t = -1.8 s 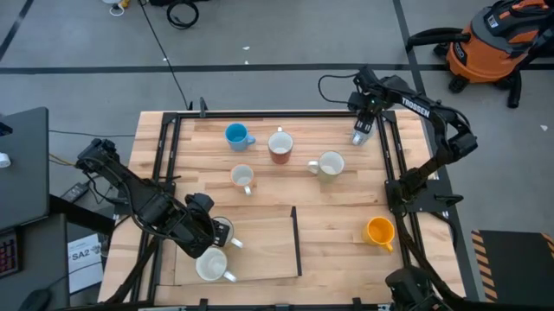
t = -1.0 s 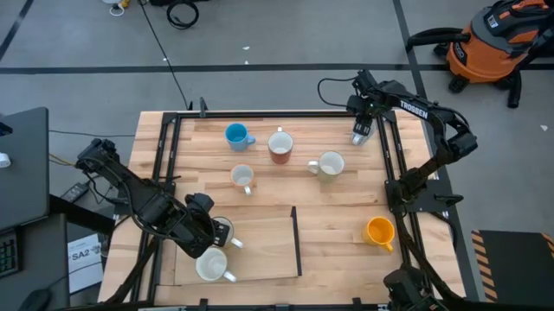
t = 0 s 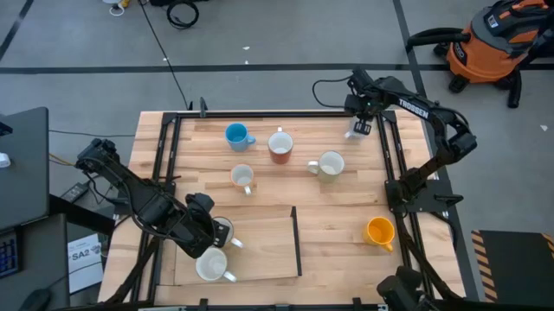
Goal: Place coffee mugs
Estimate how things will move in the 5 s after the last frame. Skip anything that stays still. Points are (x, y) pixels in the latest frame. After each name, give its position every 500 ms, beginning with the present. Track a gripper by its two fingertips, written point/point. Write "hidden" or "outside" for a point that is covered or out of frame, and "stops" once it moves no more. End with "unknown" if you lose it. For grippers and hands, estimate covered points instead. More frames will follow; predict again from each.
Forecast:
blue and white patterned mug: (357, 128) (353, 116) (327, 130) (293, 159) (274, 179) (276, 179) stops
pale green mug: (329, 167) (329, 167) (329, 167) (337, 173) (343, 178) stops
robot's left gripper: (214, 229)/(220, 232) (214, 228)/(221, 231) (215, 228)/(221, 231) (215, 227)/(222, 230) (216, 226)/(222, 230) (225, 208)/(231, 213) (254, 182)/(257, 189) (271, 183)/(272, 191) (273, 185)/(274, 193) (271, 179)/(273, 186) (268, 172)/(270, 179)
robot's right gripper: (362, 117)/(362, 116) (356, 102)/(356, 102) (329, 114)/(329, 114) (308, 141)/(308, 141) (310, 150)/(310, 150) (305, 148)/(305, 148) (301, 150)/(299, 142) (308, 162)/(307, 153) (327, 172)/(327, 163) (336, 178)/(336, 169) (335, 180)/(336, 171)

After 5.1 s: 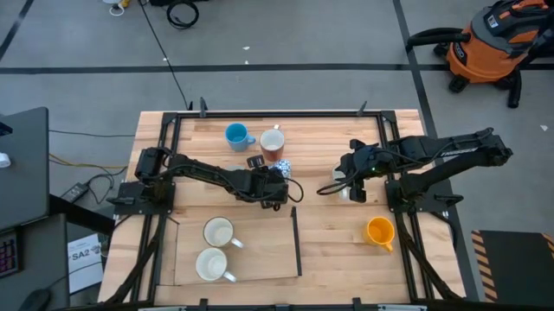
blue and white patterned mug: (279, 175) (283, 174) (285, 175) (282, 185) (279, 197) (265, 215) (256, 245) (251, 263) (252, 265) (251, 265) (247, 267)
robot's left gripper: (268, 171)/(270, 178) (270, 172)/(272, 177) (271, 173)/(272, 174) (271, 175)/(271, 176) (265, 189)/(265, 190) (252, 200)/(252, 200) (243, 234)/(243, 234) (240, 254)/(240, 255) (239, 256)/(239, 257) stops

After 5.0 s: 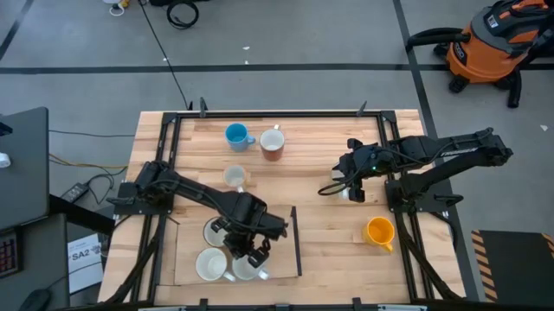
robot's left gripper: (235, 258)/(236, 258) (233, 258)/(233, 259) (233, 258)/(234, 259) (232, 255)/(237, 259) (233, 253)/(237, 257) (241, 207)/(245, 212) (238, 159)/(242, 165) (229, 158)/(232, 168) (231, 157)/(234, 166) (233, 165)/(235, 169) (235, 169)/(235, 169)

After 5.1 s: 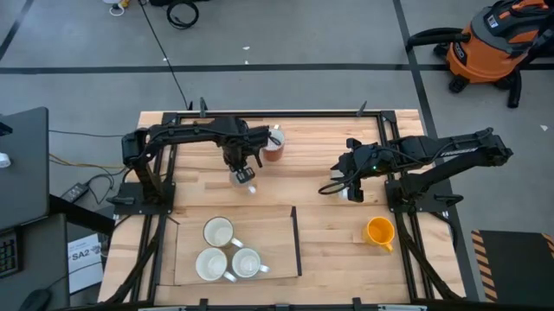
small orange mug: (242, 179) (259, 195) (255, 225) (254, 229) (253, 233) stops
robot's left gripper: (236, 169)/(237, 169) (250, 189)/(250, 189) (245, 213)/(245, 214) (243, 219)/(243, 220) (243, 223)/(243, 223) (240, 223)/(241, 224) (239, 221)/(242, 225) (240, 220)/(247, 228) (242, 218)/(249, 226) (258, 208)/(265, 215) (270, 202)/(276, 211)
robot's right gripper: (331, 179)/(331, 170) (331, 179)/(331, 170) (331, 179)/(331, 170) (331, 179)/(331, 170) (331, 179)/(331, 170) (331, 179)/(331, 170) (331, 179)/(331, 170) (331, 179)/(331, 170) (331, 179)/(331, 170) (330, 179)/(330, 170) (346, 169)/(349, 161)

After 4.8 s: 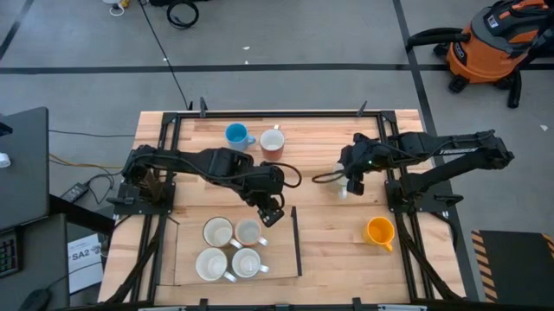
pale green mug: (343, 178) (343, 178) (343, 178) (344, 179) (346, 184) (324, 175) (280, 166) (250, 174) (252, 179) (254, 184) (252, 184)
robot's left gripper: (270, 203)/(275, 211) (270, 203)/(275, 211) (270, 204)/(275, 212) (268, 203)/(273, 212) (230, 204)/(233, 216) (219, 217)/(219, 229) (205, 197)/(207, 207) (202, 192)/(204, 201) (205, 193)/(208, 202) stops
robot's right gripper: (337, 172)/(339, 163) (355, 162)/(360, 155) (353, 167)/(358, 161) (352, 173)/(357, 167) (352, 174)/(353, 173) (331, 165)/(332, 164) (287, 153)/(288, 152) (252, 161)/(252, 159) (253, 172)/(253, 170) stops

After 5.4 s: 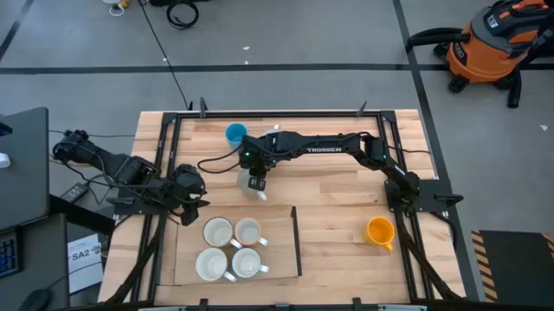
robot's left gripper: (207, 194)/(210, 203) (207, 194)/(210, 203) (207, 194)/(209, 203) (208, 193)/(210, 202) (225, 176)/(229, 183) (238, 159)/(243, 164) (243, 163)/(249, 169) (242, 168)/(248, 174) (242, 171)/(245, 174) (243, 171)/(244, 172) (244, 164)/(244, 165)
robot's right gripper: (251, 174)/(253, 168) (251, 176)/(253, 166) (251, 166)/(253, 156) (281, 175)/(283, 163) (302, 170)/(306, 160) stops

